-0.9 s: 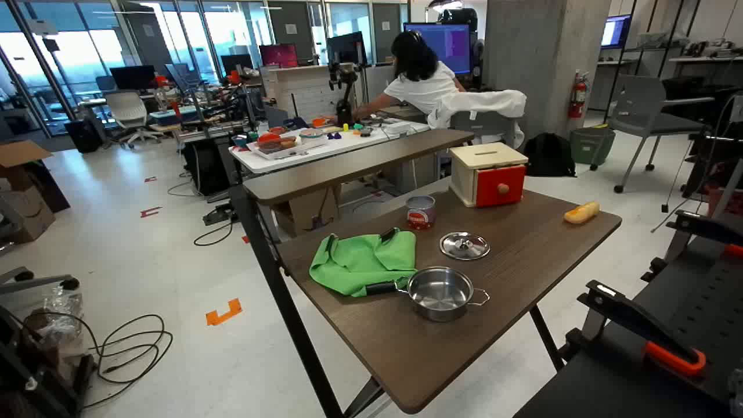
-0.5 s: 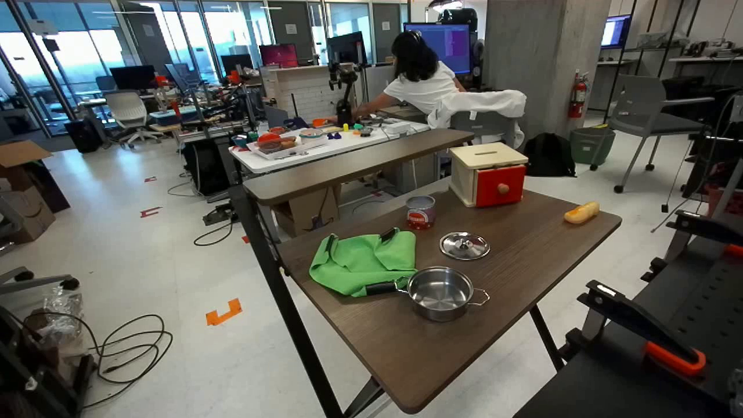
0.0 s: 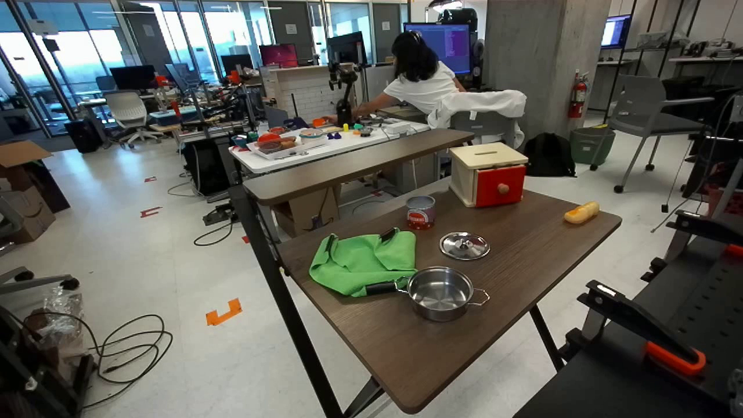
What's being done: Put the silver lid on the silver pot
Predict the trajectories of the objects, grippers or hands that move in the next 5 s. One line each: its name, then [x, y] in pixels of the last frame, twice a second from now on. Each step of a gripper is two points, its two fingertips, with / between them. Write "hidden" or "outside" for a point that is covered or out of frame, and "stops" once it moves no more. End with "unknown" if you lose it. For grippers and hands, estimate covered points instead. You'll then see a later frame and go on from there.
gripper: outside outside [734, 29]/[693, 34] [656, 119]/[610, 129] [589, 184]/[541, 191] [529, 219]/[485, 224] [517, 224]/[474, 229] [517, 224]/[474, 229] [516, 223]/[472, 227] [506, 231]/[464, 235] [492, 236]/[451, 240]

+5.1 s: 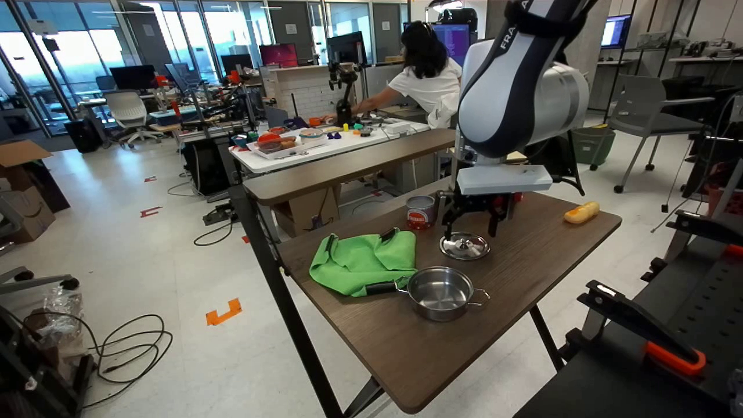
silver lid: [464, 246] [464, 246] [465, 245] [454, 235] [433, 222] [429, 243] [424, 263] [423, 277] [429, 280] [434, 283] [438, 285]
gripper: [491, 235]/[450, 239] [476, 239]/[458, 241] [468, 238]/[460, 239] [459, 231]/[451, 232] [431, 213]/[423, 213] [410, 236]/[401, 236] [418, 256]/[409, 257] [426, 269]/[417, 272] [438, 269]/[430, 272] [434, 271]/[426, 275] [436, 275]/[428, 279]

